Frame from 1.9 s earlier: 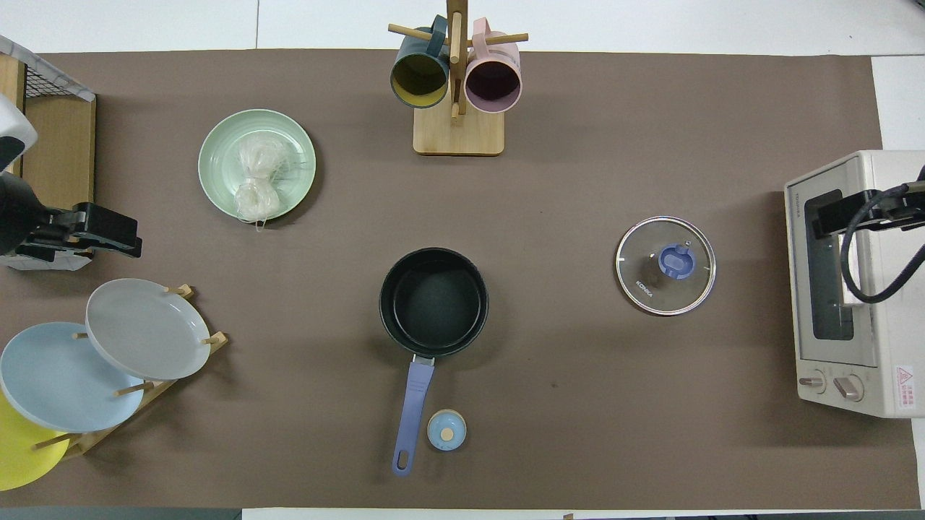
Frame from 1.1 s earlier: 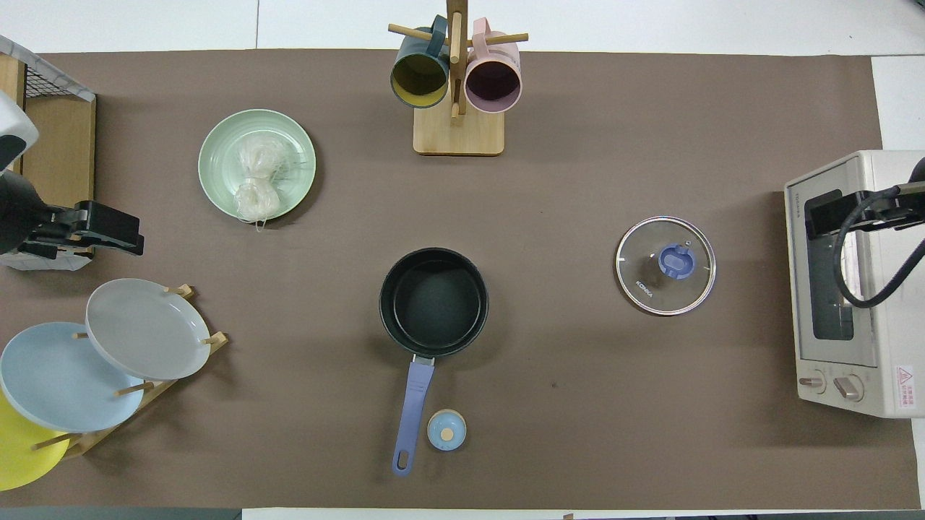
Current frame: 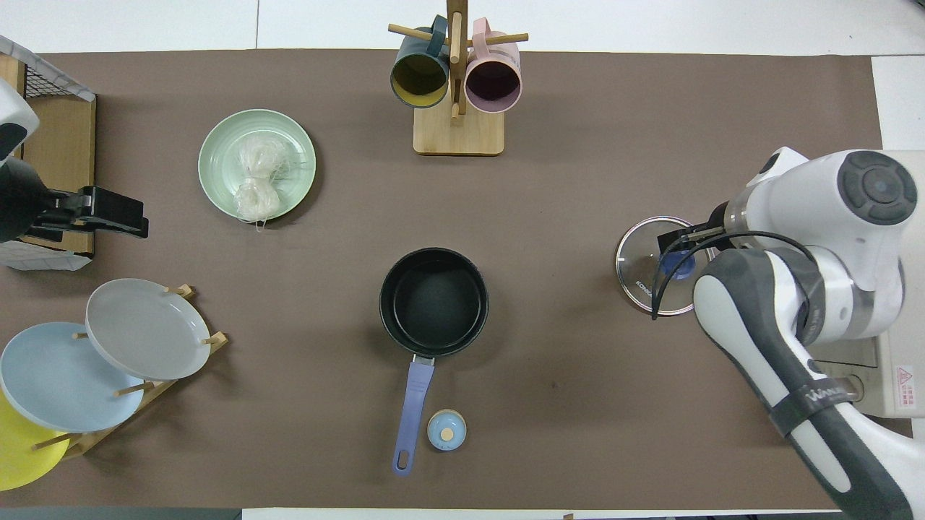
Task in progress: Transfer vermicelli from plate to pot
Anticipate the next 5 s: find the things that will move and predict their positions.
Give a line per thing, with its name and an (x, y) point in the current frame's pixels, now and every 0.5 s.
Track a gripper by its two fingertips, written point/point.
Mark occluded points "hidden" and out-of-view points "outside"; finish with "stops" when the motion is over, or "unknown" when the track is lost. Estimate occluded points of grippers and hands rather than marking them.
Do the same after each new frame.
white vermicelli bundle: (260, 176) (260, 176) (260, 176) (260, 176) (253, 176) (245, 175) (257, 189) (327, 242) (396, 296) (445, 330) (434, 312)
glass lid with blue knob: (665, 266) (665, 266) (665, 266) (665, 266) (667, 261) (669, 254) (669, 251) (664, 254) (659, 256) (651, 259) (639, 262)
robot's left gripper: (137, 225)/(54, 230) (164, 208)/(89, 212) (224, 182)/(161, 185) (261, 175)/(207, 177) (277, 175)/(228, 174) (263, 176)/(245, 174) (244, 166)/(230, 165) (310, 219)/(292, 220) (445, 316)/(429, 317) (447, 316)/(433, 317) (434, 297)/(410, 298)
robot's right gripper: (720, 234)/(666, 244) (698, 244)/(646, 254) (694, 250)/(644, 260) (696, 255)/(648, 263) (688, 256)/(653, 263) (689, 251)/(654, 258) (702, 234)/(663, 243) (691, 240)/(648, 250) (686, 243)/(642, 254) (679, 245)/(636, 255) (668, 248)/(624, 258)

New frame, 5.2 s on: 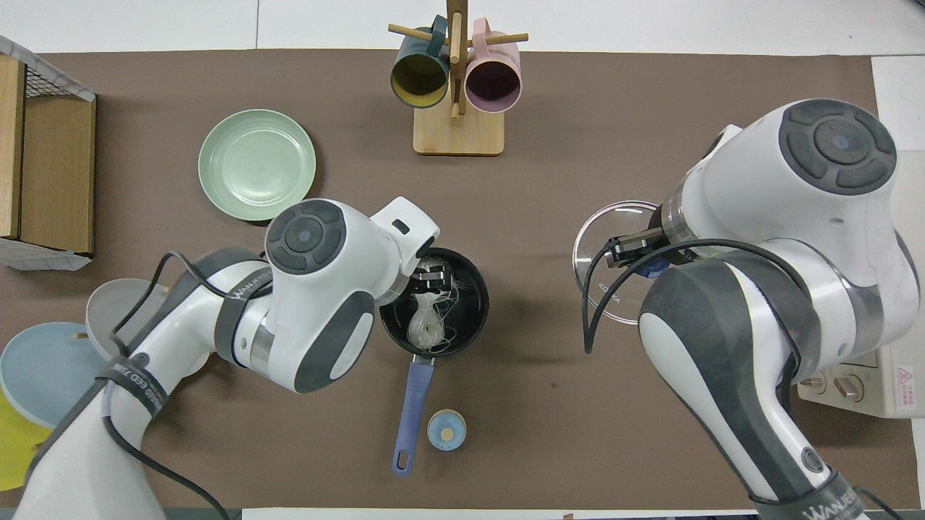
glass lid with blue knob: (634, 263) (547, 275) (468, 295) hidden hidden hidden hidden (432, 300) stops
robot's left gripper: (432, 283)/(390, 286) (325, 214)/(260, 224) (188, 190)/(118, 197) (175, 218)/(101, 223) (167, 239)/(90, 245) (170, 244)/(92, 249) (170, 244)/(92, 249) (169, 246)/(91, 251) stops
robot's right gripper: (665, 249)/(621, 258) (579, 266)/(534, 269) (465, 291)/(423, 291) (458, 287)/(417, 287) (451, 295)/(411, 295) (452, 296)/(412, 296) (453, 297)/(411, 296) (478, 270)/(419, 268) (628, 209)/(559, 209) (810, 226)/(725, 226) (863, 244)/(779, 245)

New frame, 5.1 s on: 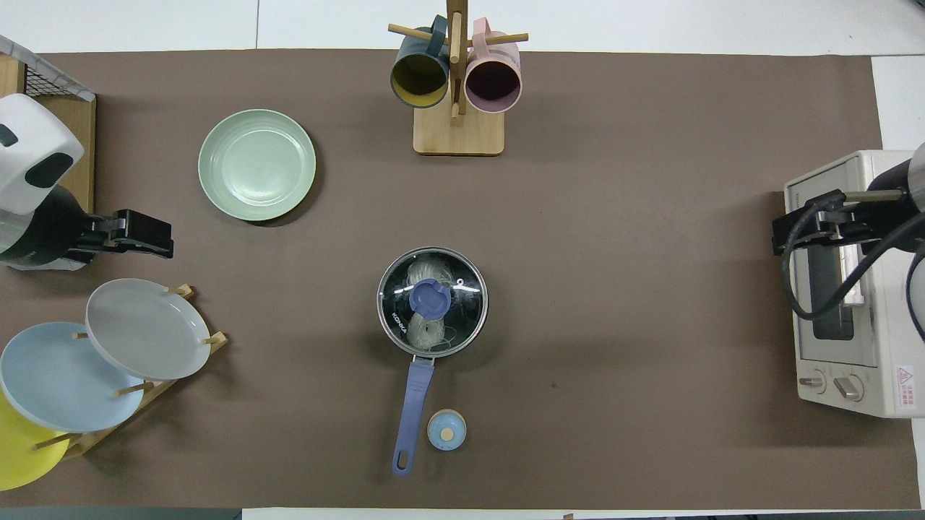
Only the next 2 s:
robot's right gripper: (863, 244)/(780, 245) (882, 243)/(798, 242) stops

